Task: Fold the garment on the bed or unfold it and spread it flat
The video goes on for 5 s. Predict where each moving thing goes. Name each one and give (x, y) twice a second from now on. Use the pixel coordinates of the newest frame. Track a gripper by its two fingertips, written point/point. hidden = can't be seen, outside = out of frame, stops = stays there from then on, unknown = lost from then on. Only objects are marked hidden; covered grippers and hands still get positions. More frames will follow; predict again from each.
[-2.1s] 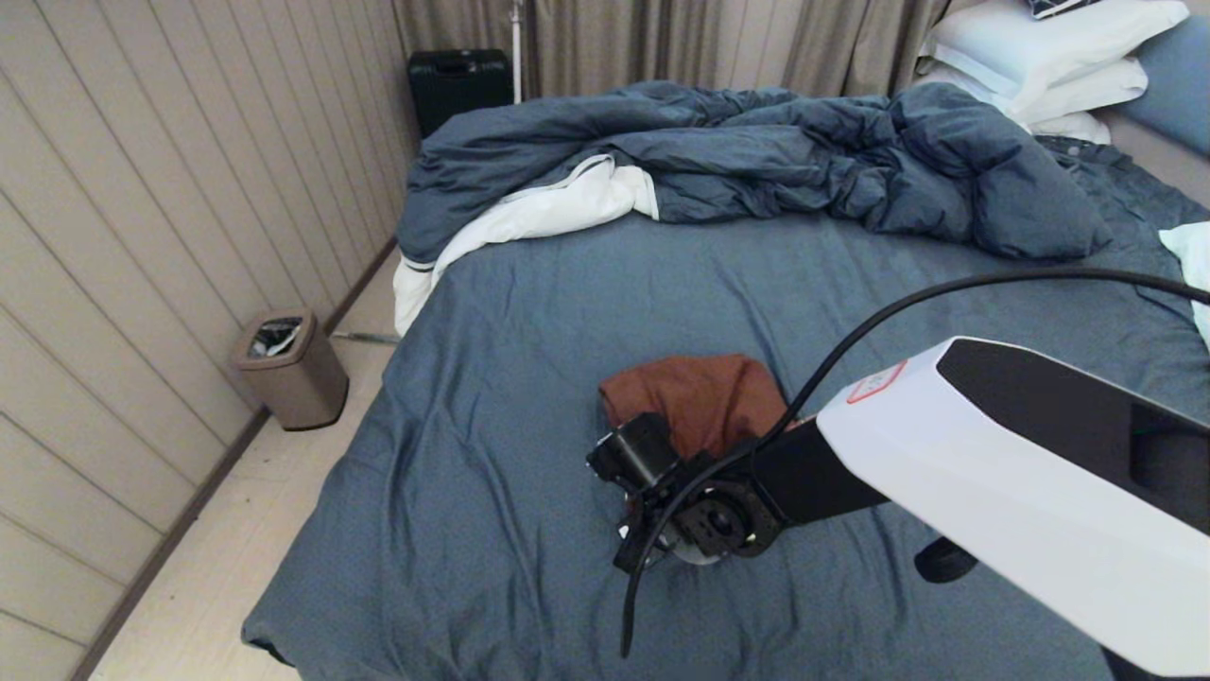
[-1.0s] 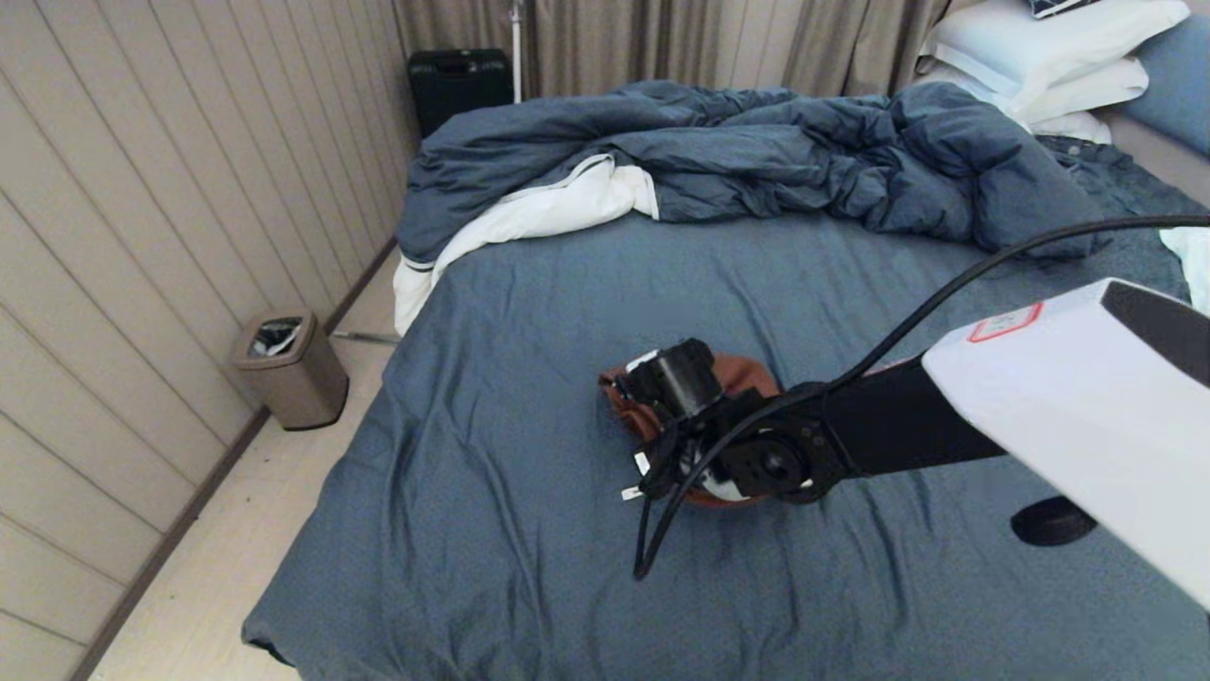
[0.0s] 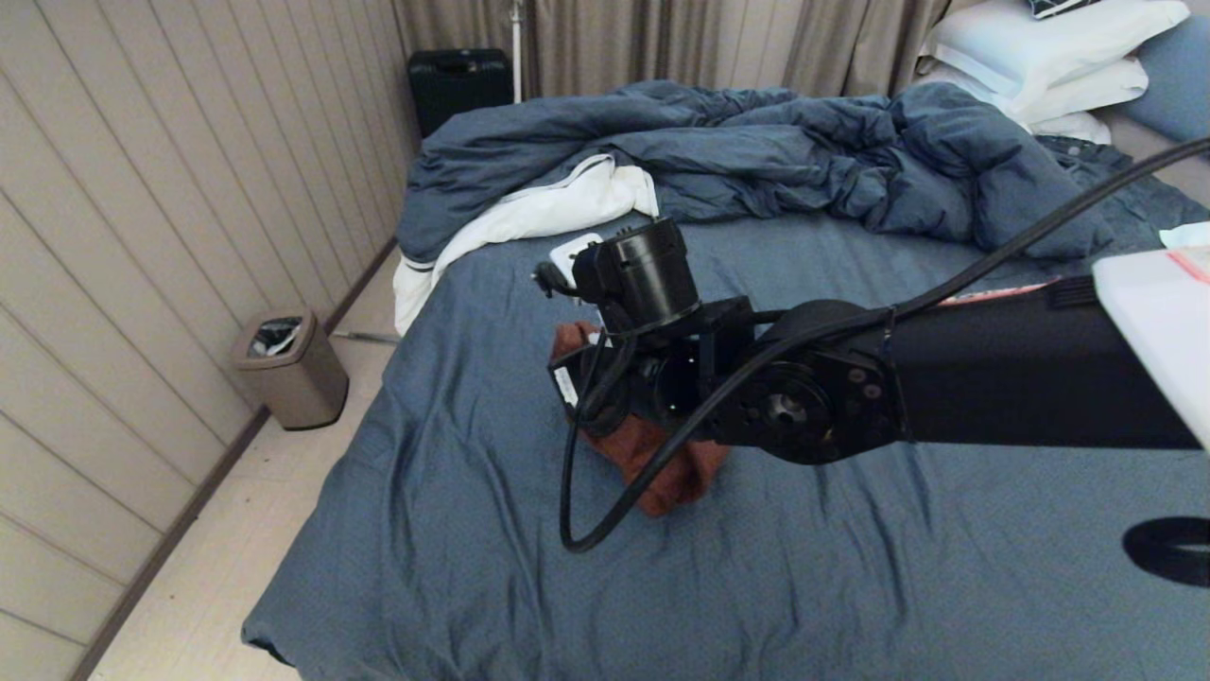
brown shorts: (645, 418) (586, 422) (581, 443) (587, 461) (592, 472) (594, 477) (594, 481) (592, 482) (592, 482) (592, 482) (604, 478)
robot's right gripper: (587, 357)/(593, 354) (534, 331)/(541, 327) (604, 383)/(610, 380) (683, 418)/(689, 415) (657, 418)/(703, 399) (637, 422)/(709, 392) (641, 436)/(717, 406) (599, 453)/(674, 416) (587, 477)/(659, 433) (597, 464)/(639, 438) (646, 414)/(650, 413)

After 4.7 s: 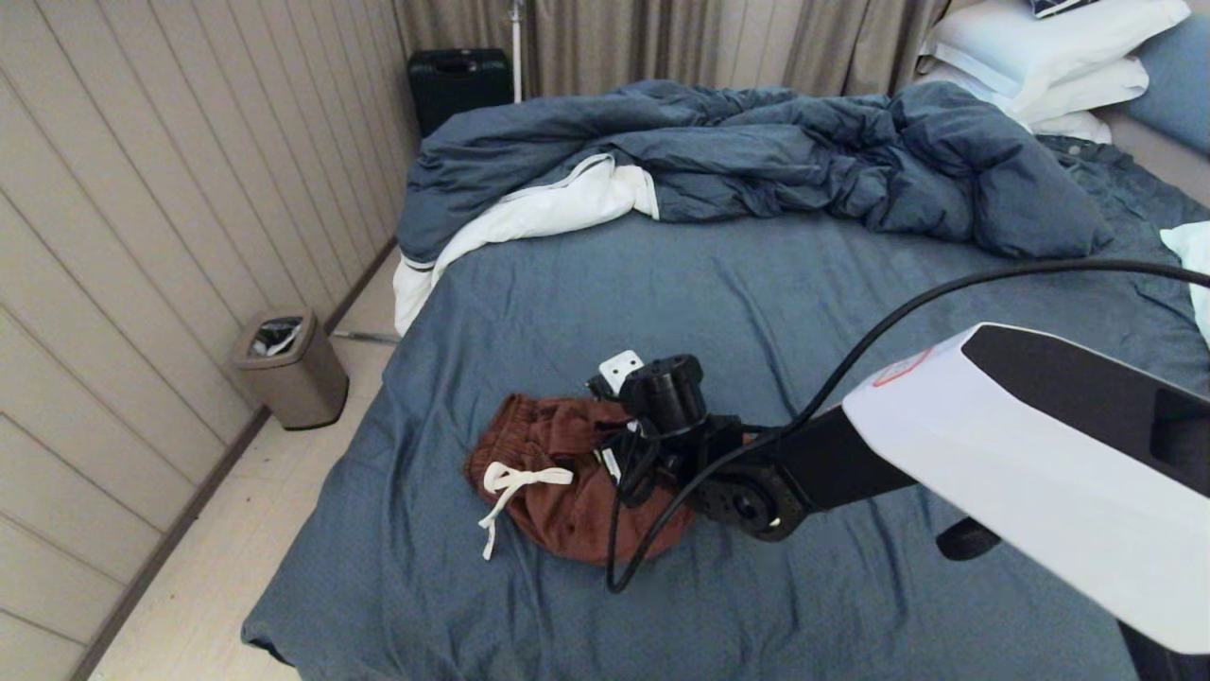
brown shorts: (592, 482) (615, 474) (638, 465) stops
robot's left gripper: outside outside outside outside outside outside outside outside outside (320, 426)/(322, 426) (472, 425)/(473, 425)
robot's right gripper: (618, 438)/(639, 426) (673, 398)/(677, 396) (745, 383)/(749, 382) (751, 394)/(765, 390) (757, 386)/(809, 375) (774, 349)/(844, 340) (830, 330)/(907, 330) (873, 351)/(895, 351) (888, 330)/(891, 330) (832, 357)/(834, 357) (787, 387)/(791, 386)

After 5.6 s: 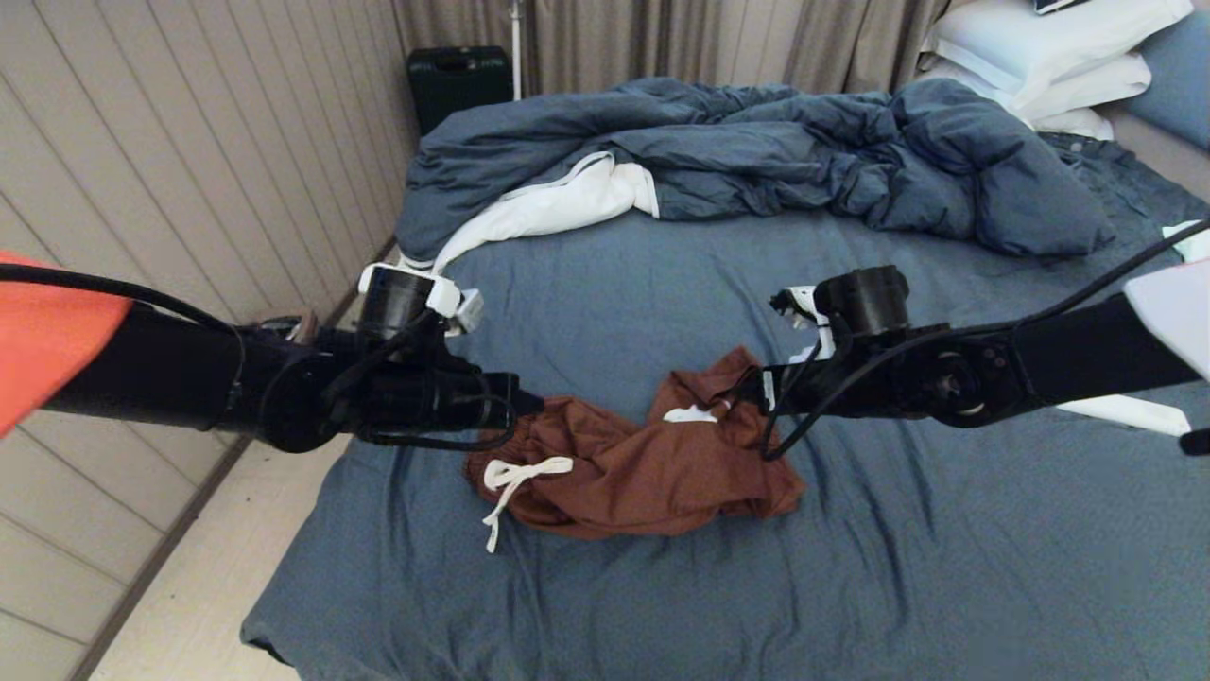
robot's left gripper: (497, 412)/(541, 413) (511, 400)/(569, 401) (510, 419)/(573, 421) (481, 391)/(546, 390) (488, 403)/(554, 403) (507, 412)/(547, 412) (532, 411)/(533, 411) stops
robot's right gripper: (738, 396)/(789, 389) (729, 394)/(794, 387) (727, 390)/(797, 382) (726, 389)/(798, 381) (725, 388)/(798, 380) (725, 388)/(798, 380) (716, 380)/(787, 373) (701, 376)/(769, 362) (683, 376)/(748, 358) (673, 369)/(737, 351) (669, 395)/(730, 376)

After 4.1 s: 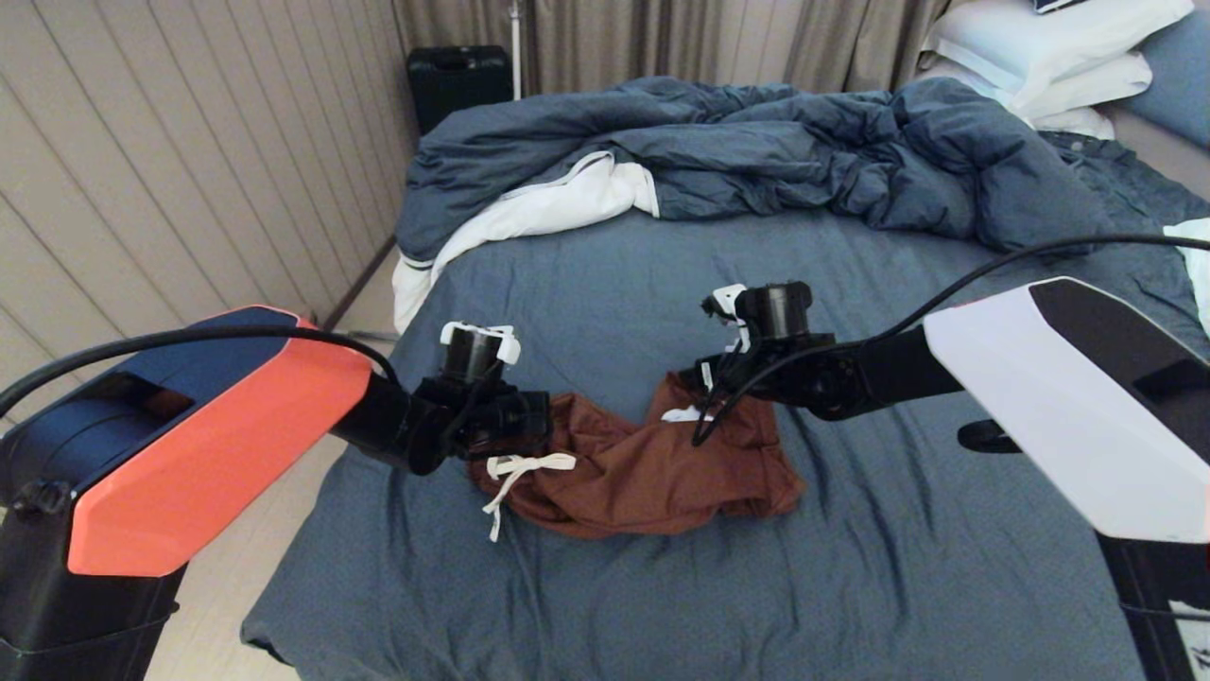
brown shorts: (645, 462) (645, 462) (645, 462) (645, 462) (644, 457) (642, 436) (648, 419) (659, 412) (662, 400) (662, 380) (664, 357)
robot's left gripper: (535, 412)/(536, 412) (535, 412)/(536, 412) (535, 413)/(536, 413) (535, 411)/(537, 411) (535, 402)/(536, 402) (520, 359)/(522, 359) (484, 340)/(485, 340) (450, 354)/(452, 354) (349, 329)/(352, 329) (297, 240)/(300, 240) (277, 177)/(280, 176)
robot's right gripper: (683, 373)/(748, 356) (670, 376)/(733, 357) (680, 399)/(729, 383) (715, 388)/(717, 387) (719, 374)/(722, 374) (736, 334)/(739, 334) (774, 310)/(778, 309) (814, 311)/(819, 309) (905, 292)/(911, 290) (1016, 242)/(1020, 239) (1084, 196)/(1087, 193)

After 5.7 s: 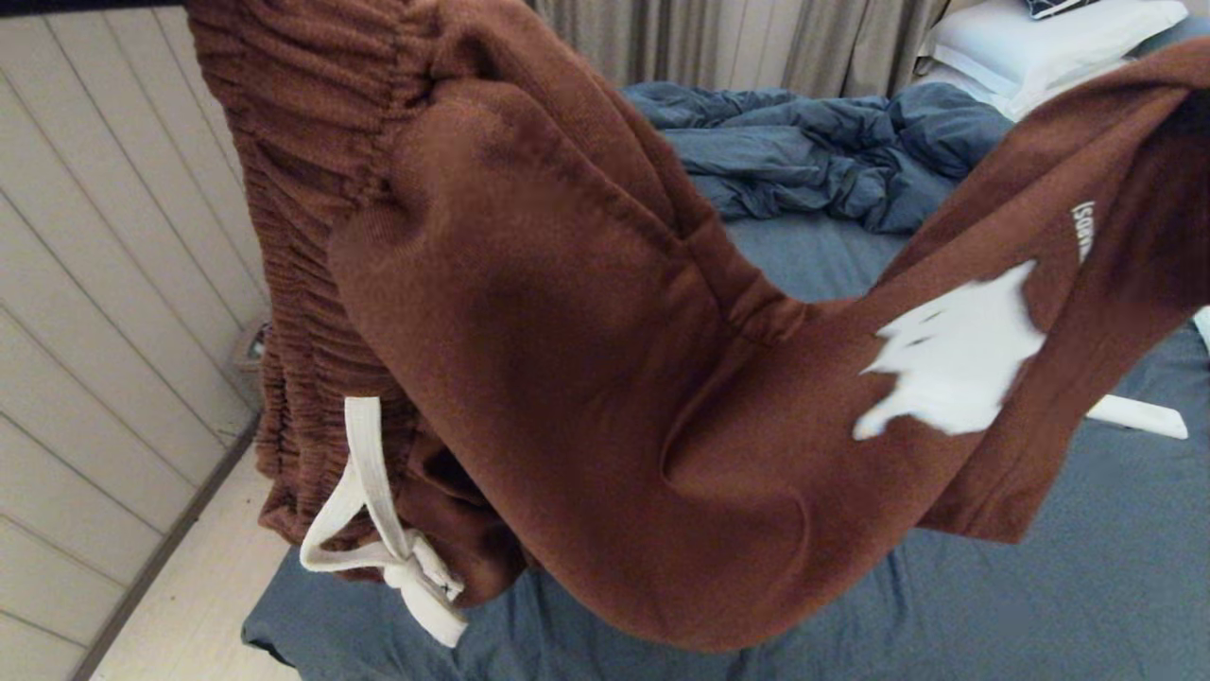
brown shorts: (665, 322) (663, 306) (661, 297) (652, 330) (642, 362) (634, 392) (621, 427) (613, 452) stops
robot's left gripper: outside outside outside outside (496, 126)/(498, 125) (525, 201)/(527, 200) (506, 230)/(532, 225) (495, 239)/(552, 233) (446, 253)/(519, 241) (343, 399)/(433, 388) (309, 472)/(400, 441)
robot's right gripper: (1150, 108)/(1151, 107) outside (1098, 21)/(1101, 21) (925, 132)/(929, 131) (847, 203)/(851, 202) (823, 260)/(826, 259) (795, 273)/(825, 269) (782, 280)/(839, 273) (811, 277)/(861, 276) (848, 403)/(851, 403) (790, 491)/(792, 490)

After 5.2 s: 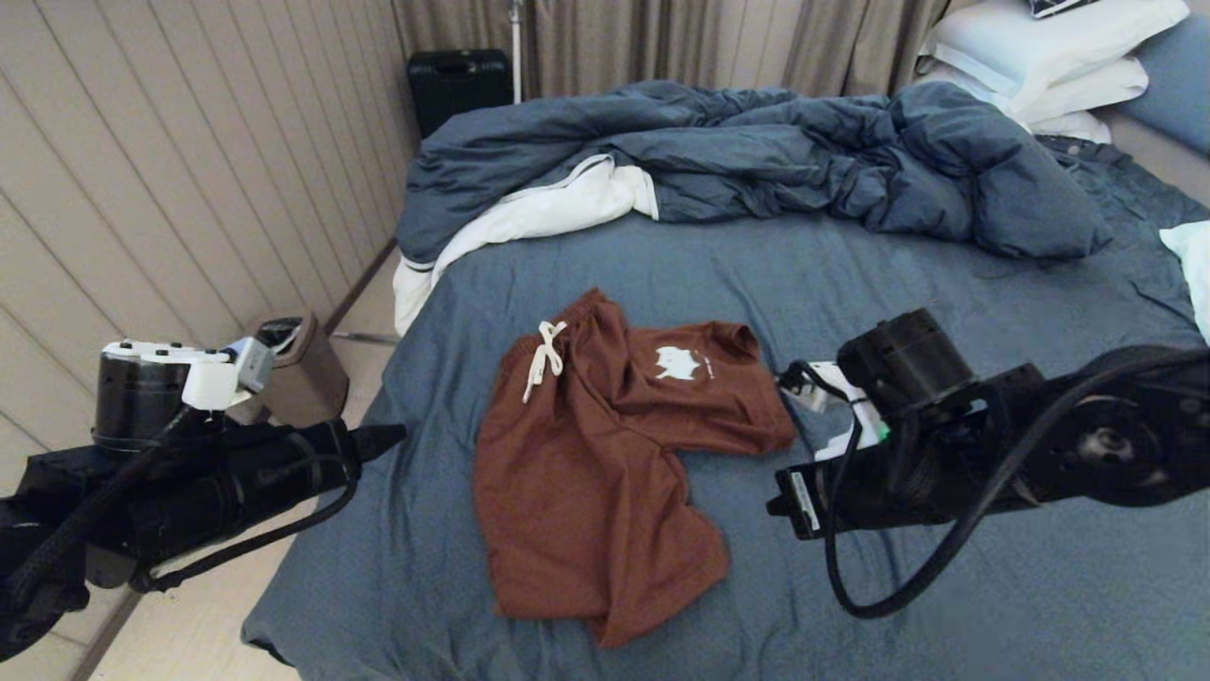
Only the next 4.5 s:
brown shorts: (613, 456) (613, 456) (613, 456) (613, 456) (613, 456) (615, 455) (616, 454) (649, 438) (666, 431) (671, 429)
robot's left gripper: (315, 467)/(398, 438) (351, 468)/(367, 463) (358, 479)/(360, 478) (359, 482)/(361, 481) stops
robot's right gripper: (776, 514)/(778, 513) (745, 530)/(747, 529) (731, 548)/(754, 539) (700, 563)/(758, 539) (676, 585)/(745, 550) (681, 565)/(715, 548) (722, 534)/(724, 533) (807, 481)/(809, 481) (841, 437)/(843, 437) (856, 422)/(858, 421)

